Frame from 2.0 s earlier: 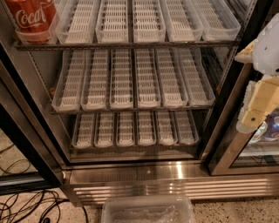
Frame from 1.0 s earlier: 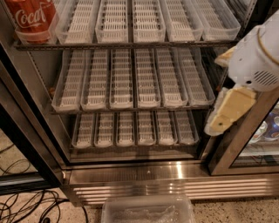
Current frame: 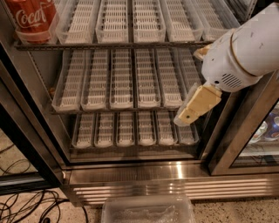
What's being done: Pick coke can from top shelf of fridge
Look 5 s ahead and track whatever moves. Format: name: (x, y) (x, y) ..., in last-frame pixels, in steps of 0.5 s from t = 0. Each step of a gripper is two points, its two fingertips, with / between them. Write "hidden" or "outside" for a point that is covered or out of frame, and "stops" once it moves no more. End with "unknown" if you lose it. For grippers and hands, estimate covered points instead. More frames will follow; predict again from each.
robot gripper: (177, 122)/(194, 54) (148, 123)/(171, 52) (111, 120)/(140, 48) (91, 119)/(122, 47) (73, 118)/(106, 45) (42, 105)/(88, 36) (19, 90)/(78, 27) (19, 91)/(86, 33) (18, 91)/(94, 39) (9, 81)/(90, 32) (1, 78)/(82, 27)

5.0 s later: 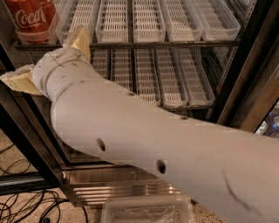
robot gripper: (1, 78)/(82, 27) (0, 70)/(73, 24) (0, 54)/(61, 18) (1, 41)/(48, 16) (0, 41)/(46, 13) (0, 37)/(45, 8) (0, 34)/(46, 6) (0, 27)/(48, 4) (0, 21)/(51, 2) (1, 18)/(53, 1) (3, 17)/(55, 0)

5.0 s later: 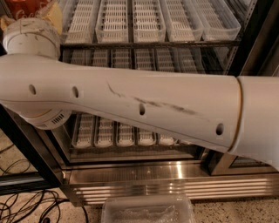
red Coca-Cola can: (32, 14) (32, 14) (33, 13) (32, 12) (30, 7) (28, 2) (28, 0) hidden (91, 3) (96, 4) (87, 3)
robot gripper: (3, 17)/(55, 0) (7, 14)/(50, 1) (9, 14)/(46, 2) (8, 13)/(45, 2) (7, 8)/(44, 1) (5, 3)/(43, 0) (3, 0)/(43, 0) (23, 0)/(59, 0) (72, 0)/(97, 0) (76, 1)/(101, 0) (65, 1)/(91, 0)

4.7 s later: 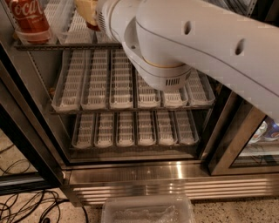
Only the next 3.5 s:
red Coca-Cola can: (96, 4) (82, 2) (70, 0) (63, 0) (71, 0) (92, 7) (111, 26) (128, 51)
robot gripper: (76, 1)/(101, 0) (60, 0)/(85, 0) (46, 0)/(71, 0) (38, 0)/(63, 0) (45, 0)/(70, 0) (63, 8)/(86, 0) (85, 32)/(105, 17) (106, 62)/(123, 42)

